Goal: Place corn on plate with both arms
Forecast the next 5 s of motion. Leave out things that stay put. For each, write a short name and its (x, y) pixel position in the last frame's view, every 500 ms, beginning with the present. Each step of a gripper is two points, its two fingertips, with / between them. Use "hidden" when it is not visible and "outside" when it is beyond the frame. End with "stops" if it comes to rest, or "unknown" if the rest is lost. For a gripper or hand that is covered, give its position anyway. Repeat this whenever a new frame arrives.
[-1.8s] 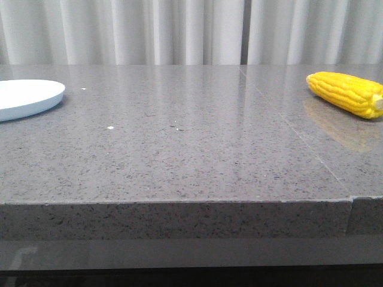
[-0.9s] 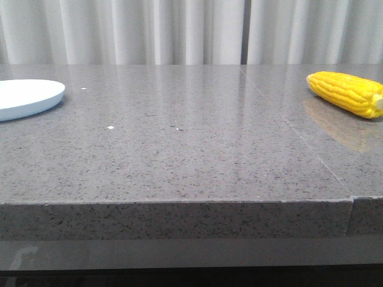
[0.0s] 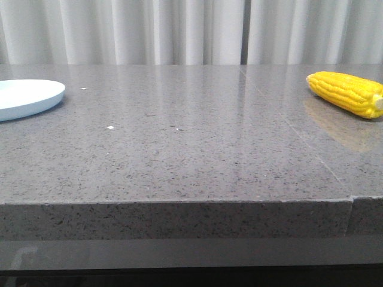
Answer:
pale blue plate: (0, 100) (0, 100) (0, 100) (0, 100) (0, 100) (0, 100) (2, 99) (51, 63) (141, 60) (177, 89) (180, 104)
robot's left gripper: outside outside outside outside outside outside outside outside (102, 30)/(103, 30) (130, 75)/(131, 74) (121, 82)/(138, 76)

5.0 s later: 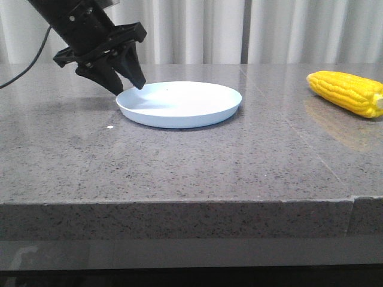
yellow corn cob: (349, 94) (349, 94) (349, 94) (349, 94) (349, 94) (348, 81) (345, 51) (275, 38) (199, 57) (186, 92) (182, 93)
robot's left gripper: (121, 82)/(138, 76) outside outside outside outside stops
robot's right gripper: outside outside outside outside outside (336, 76)/(378, 73) (339, 81)/(365, 80) (259, 6)/(284, 5) (186, 67)/(209, 65) (176, 75)/(208, 71) outside

